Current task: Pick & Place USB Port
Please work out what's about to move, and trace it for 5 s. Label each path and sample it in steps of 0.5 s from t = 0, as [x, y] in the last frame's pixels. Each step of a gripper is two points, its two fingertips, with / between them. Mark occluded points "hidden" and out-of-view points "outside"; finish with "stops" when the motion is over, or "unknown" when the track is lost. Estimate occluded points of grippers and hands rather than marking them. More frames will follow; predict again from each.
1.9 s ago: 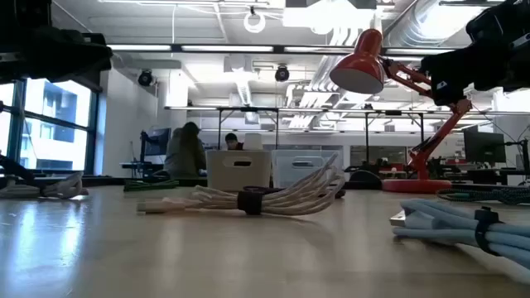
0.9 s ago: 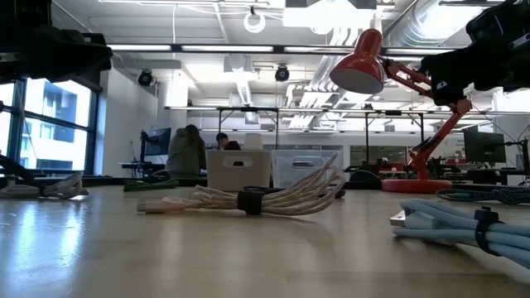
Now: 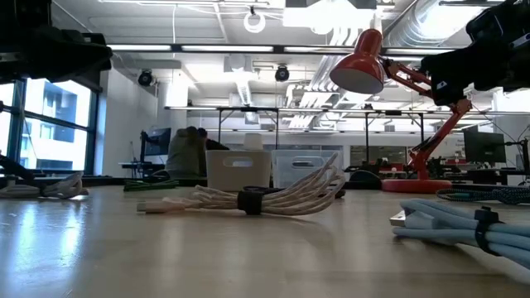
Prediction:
dark braided USB cable: [489, 195] [489, 195] [489, 195] [489, 195] [489, 195] [489, 195] [489, 195] [489, 195] [489, 195] [489, 195] [477, 191]
robot's left gripper: [107, 58]/[107, 58] [107, 58]/[107, 58] [109, 58]/[109, 58] [117, 66]/[117, 66] [121, 67]/[121, 67] [121, 81]/[121, 81] [122, 99]/[122, 99] [122, 100]/[122, 100] [128, 101]/[128, 101] stops
robot's right gripper: [424, 63]/[424, 63] [423, 63]/[423, 63] [425, 59]/[425, 59] [417, 47]/[416, 49] [405, 30]/[400, 39] [426, 72]/[425, 76] [456, 112]/[454, 116] [466, 142]/[462, 143] [479, 166]/[479, 165] [498, 191]/[502, 191] [493, 206]/[495, 206]

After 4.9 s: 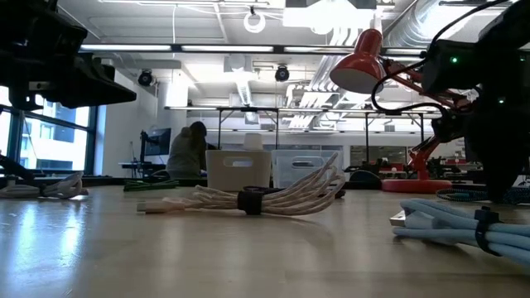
dark braided USB cable: [489, 195] [429, 173] [364, 109] [301, 60] [279, 50] [263, 42] [261, 38] [258, 31] [258, 28] [249, 38] [236, 55]
robot's left gripper: [131, 101]/[131, 101] [131, 101]/[131, 101] [137, 103]/[137, 103] [141, 105]/[141, 105] [144, 77]/[144, 77] [146, 55]/[146, 56] [148, 29]/[144, 27] [174, 18]/[172, 12] [228, 8]/[225, 2] [239, 3]/outside [239, 20]/[239, 20]
robot's right gripper: [494, 206]/[497, 206] [449, 196]/[450, 197] [343, 94]/[343, 96] [289, 61]/[289, 62] [254, 54]/[254, 55] [254, 42]/[254, 42] [253, 39]/[253, 40] [248, 30]/[248, 31] [246, 23]/[246, 24] [247, 25]/[247, 26] [247, 27]/[248, 30]

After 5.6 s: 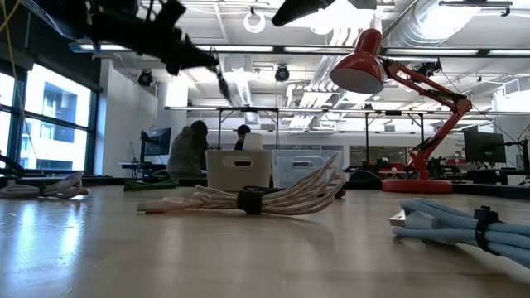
dark braided USB cable: [219, 76] [225, 120] [227, 137] hidden hidden hidden hidden hidden hidden hidden hidden
robot's left gripper: [216, 64]/[217, 64] [223, 105]/[223, 105] [231, 122]/[231, 122] [229, 121]/[230, 123] [236, 106]/[238, 108] [234, 40]/[227, 37] [202, 30]/[190, 29] [199, 48]/[187, 48] [190, 62]/[178, 60] [176, 74]/[161, 71] [169, 78]/[152, 76]
robot's right gripper: [273, 22]/[276, 24] [280, 20]/[283, 22] [281, 20]/[284, 23] [281, 19]/[283, 23] [283, 21]/[285, 26] [312, 36]/[307, 45] [333, 94]/[321, 100] [384, 67]/[360, 94] outside/[372, 54] [388, 10]/[387, 79] [393, 87]/[412, 142]

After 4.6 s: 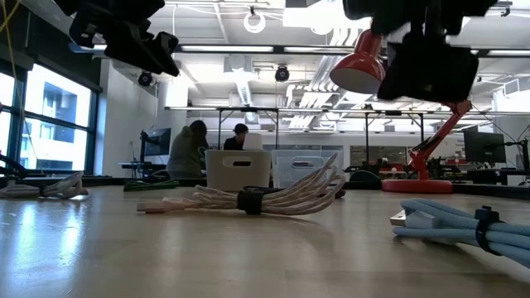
robot's left gripper: [176, 73]/[161, 71] [167, 80]/[150, 77] [168, 77]/[150, 75] [169, 79]/[152, 78] [169, 80]/[153, 79] [168, 81]/[151, 79] [168, 81]/[151, 80] [168, 81]/[151, 80] [166, 94]/[149, 94] stops
robot's right gripper: [379, 38]/[384, 98] [390, 72]/[410, 132] [421, 78]/[442, 137] outside/[401, 72] outside outside outside [464, 14]/[494, 85] [449, 92]/[469, 129] [424, 60]/[440, 109] [473, 135]/[490, 171]

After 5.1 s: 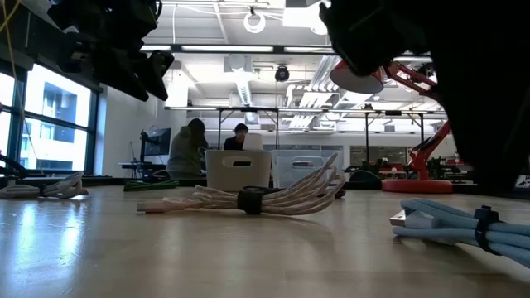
light blue USB cable: [470, 229] [470, 229] [460, 225] [360, 67] [304, 32] [305, 99] [301, 108] [296, 107] [290, 109] [289, 111] [293, 113]
pale pink USB cable: [253, 195] [253, 195] [253, 195] [241, 197] [267, 197] stops
robot's left gripper: [165, 97]/[147, 97] [165, 97]/[147, 97] [165, 97]/[147, 97] [184, 80]/[169, 82] [193, 74]/[180, 76] [196, 68]/[185, 72] [195, 67]/[185, 72] [192, 71]/[181, 76] stops
robot's right gripper: [483, 169]/[498, 197] [479, 271]/[494, 273] [454, 268]/[456, 267] [348, 76]/[350, 77] [299, 33]/[300, 33] [302, 101]/[303, 101] [301, 111]/[302, 111] [294, 109]/[295, 109] [287, 110]/[288, 110] [287, 113]/[288, 113] [293, 115]/[295, 115]

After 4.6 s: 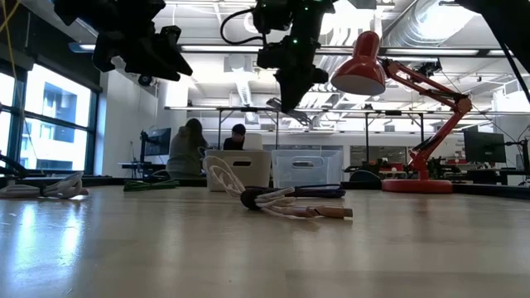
robot's left gripper: [190, 73]/[179, 78] [190, 73]/[179, 78] [190, 73]/[179, 78] [190, 74]/[178, 78] [190, 74]/[178, 78] [188, 76]/[176, 80] [184, 71]/[169, 73] [181, 74]/[166, 76] stops
robot's right gripper: [287, 113]/[288, 113] [293, 115]/[295, 115] [296, 115]/[299, 116] [296, 116]/[299, 116] [295, 116]/[301, 116] [253, 89]/[257, 95] [279, 84]/[278, 89] [303, 128]/[301, 130] [308, 176]/[305, 174] [297, 175]/[295, 173] [296, 175]/[296, 174]

